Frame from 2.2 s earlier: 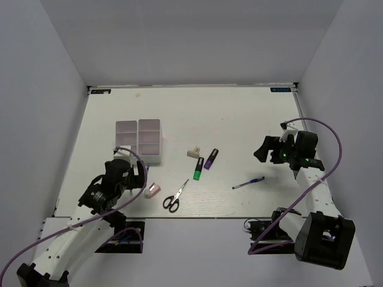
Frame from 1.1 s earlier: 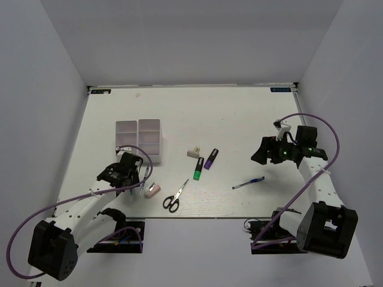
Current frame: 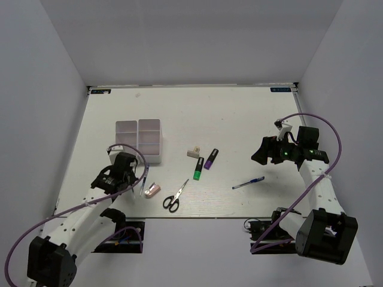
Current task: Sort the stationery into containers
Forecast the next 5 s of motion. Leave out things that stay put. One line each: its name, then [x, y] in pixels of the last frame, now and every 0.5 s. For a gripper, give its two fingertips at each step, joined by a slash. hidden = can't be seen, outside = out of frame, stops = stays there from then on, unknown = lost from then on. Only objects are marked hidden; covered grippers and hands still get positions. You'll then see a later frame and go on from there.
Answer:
green-capped pen: [132, 179] hidden [126, 108] [126, 112] [126, 115] hidden hidden hidden [121, 131] stops
robot's left gripper: [129, 176]/[129, 176] [124, 134]/[124, 134] [122, 105]/[123, 105] [122, 107]/[122, 107] [124, 111]/[124, 111] [124, 116]/[126, 116] [123, 115]/[123, 115] [142, 167]/[151, 166] [141, 180]/[150, 180] [141, 177]/[149, 177] [141, 174]/[147, 174]
robot's right gripper: [252, 157]/[265, 154] [252, 157]/[265, 154] [251, 159]/[264, 157] [251, 159]/[264, 158] [251, 160]/[264, 158] [251, 160]/[264, 157] [254, 158]/[263, 156] [252, 157]/[258, 156] stops

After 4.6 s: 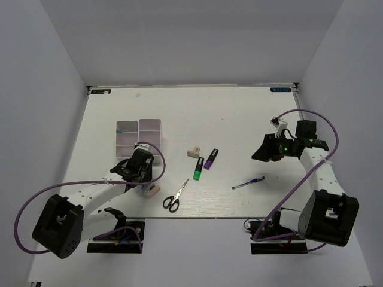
blue and white pen: [144, 181] [144, 180] [143, 161] [139, 126] [131, 113] [126, 111] hidden hidden [124, 129] stops
robot's left gripper: [141, 176]/[149, 176] [142, 175]/[147, 174] [143, 177]/[143, 177] [139, 122]/[139, 122] [131, 104]/[131, 104] [125, 107]/[125, 107] [124, 113]/[129, 112] [128, 113]/[128, 113] [145, 181]/[159, 182] [145, 186]/[158, 190] [147, 188]/[154, 190]
robot's right gripper: [252, 156]/[258, 155] [252, 157]/[258, 155] [252, 156]/[258, 155] [252, 156]/[258, 155] [252, 157]/[258, 156] [252, 158]/[258, 157] [250, 159]/[260, 157] [255, 158]/[255, 158] [236, 159]/[246, 157] [230, 158]/[241, 155] [230, 159]/[240, 156]

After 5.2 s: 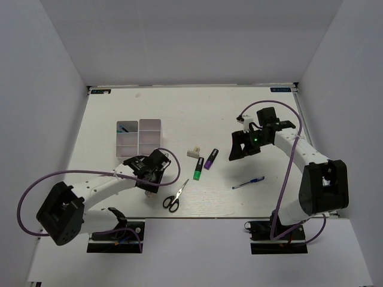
robot's left gripper: [148, 187]/[154, 190] [149, 138]/[156, 138] [151, 118]/[157, 118] [147, 117]/[153, 117] [144, 119]/[153, 119] [141, 119]/[153, 118] [148, 122]/[148, 122] [146, 127]/[146, 127] [145, 128]/[145, 128] [141, 126]/[157, 124] [130, 174]/[144, 175]
robot's right gripper: [230, 159]/[240, 156] [235, 157]/[235, 157] [235, 157]/[235, 157] [236, 156]/[236, 156] [233, 157]/[239, 155] [230, 159]/[241, 154] [230, 158]/[241, 154] [231, 158]/[242, 154] [231, 158]/[242, 154] [231, 159]/[240, 155] [209, 158]/[219, 155]

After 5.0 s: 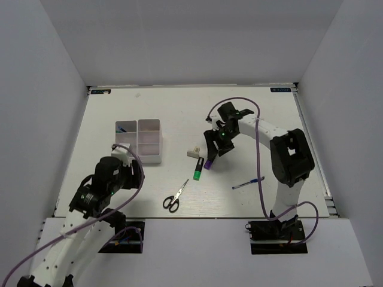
purple highlighter: [211, 159] [212, 159] [217, 158] [210, 155] [182, 129] [151, 132] [148, 137] [151, 139] stops
robot's left gripper: [130, 174]/[144, 175] [123, 173]/[139, 175] [121, 173]/[137, 174] [119, 173]/[135, 173] [118, 172]/[134, 173] [114, 172]/[131, 171] [114, 172]/[131, 171] [114, 172]/[131, 171] [124, 172]/[124, 172] [117, 172]/[132, 172] [118, 173]/[133, 173]
robot's right gripper: [209, 158]/[219, 155] [209, 156]/[220, 156] [215, 156]/[220, 156] [208, 152]/[213, 152] [179, 124]/[183, 122] [147, 130]/[149, 126] [143, 138]/[143, 134] [143, 142]/[144, 130] [155, 120]/[155, 120] [199, 157]/[210, 154] [196, 161]/[204, 160]

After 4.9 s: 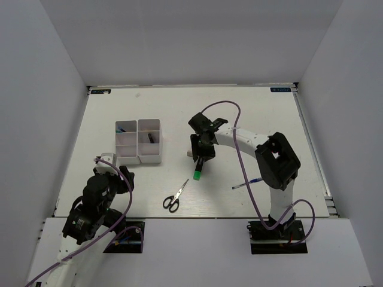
green highlighter: [199, 169] [199, 169] [202, 169] [175, 144] [157, 132] [138, 133] [140, 133] [143, 135] [146, 138] stops
robot's left gripper: [118, 173]/[133, 173] [118, 173]/[133, 173] [118, 173]/[133, 173] [118, 173]/[133, 173] [118, 173]/[133, 173] [118, 173]/[133, 173] [118, 173]/[133, 173] [118, 173]/[133, 173] [127, 173]/[128, 173] [149, 194]/[157, 196] [158, 200]/[167, 202]
robot's right gripper: [195, 161]/[204, 160] [197, 163]/[205, 163] [199, 163]/[203, 162] [170, 140]/[172, 137] [149, 128]/[151, 125] [130, 131]/[131, 127] [131, 130]/[132, 126] [136, 136]/[138, 129] [138, 132]/[139, 130] [193, 132]/[195, 130] [225, 173]/[225, 172]

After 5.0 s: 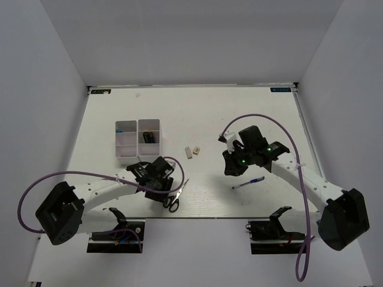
black-handled scissors: [175, 197] [175, 187] [173, 168] [168, 149] [140, 141] [129, 137] [129, 132] [128, 135] [128, 127] [140, 125] [139, 128]
robot's left gripper: [158, 200]/[167, 202] [163, 198]/[167, 200] [166, 198]/[167, 199] [164, 159]/[164, 159] [142, 146]/[142, 145] [139, 143]/[139, 143] [139, 137]/[139, 137] [137, 141]/[137, 140] [138, 133]/[137, 133] [148, 131]/[148, 131] [149, 135]/[149, 135]
robot's right gripper: [225, 173]/[226, 172] [228, 170]/[229, 169] [231, 167]/[233, 166] [232, 167]/[235, 165] [234, 165]/[236, 163] [234, 164]/[237, 163] [235, 164]/[237, 163] [236, 163]/[239, 162] stops

